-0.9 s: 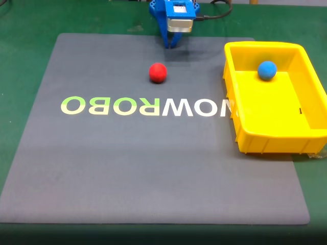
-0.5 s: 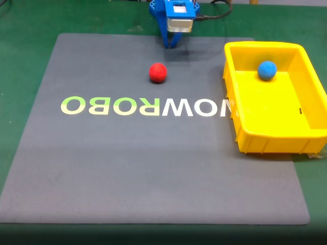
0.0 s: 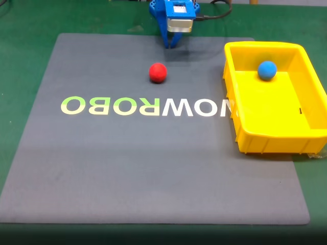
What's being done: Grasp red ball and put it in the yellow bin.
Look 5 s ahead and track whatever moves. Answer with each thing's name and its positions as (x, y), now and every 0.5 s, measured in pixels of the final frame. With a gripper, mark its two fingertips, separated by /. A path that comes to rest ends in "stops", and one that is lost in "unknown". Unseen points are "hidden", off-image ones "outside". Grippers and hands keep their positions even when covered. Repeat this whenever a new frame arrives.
red ball: (158, 72) (158, 72) (158, 72) (158, 72) (158, 72) (158, 72) (157, 70) (156, 68) (207, 43) (276, 45) (287, 55)
blue robot gripper: (167, 47)/(172, 47) (166, 48)/(186, 48) (161, 46)/(192, 46) (148, 53)/(180, 55) (144, 69)/(176, 71) (142, 77)/(174, 79) (145, 76)/(170, 78) (147, 76)/(165, 78) (198, 54)/(218, 54) (271, 57)/(288, 53) (282, 59)/(301, 53)

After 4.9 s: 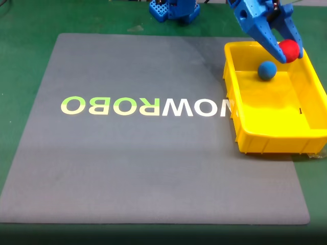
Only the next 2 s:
red ball: (288, 51) (283, 71) (280, 83) stops
blue robot gripper: (284, 62)/(301, 57) (274, 47)/(303, 36) (243, 34)/(268, 25) (188, 32)/(193, 31) (173, 50)/(178, 50)

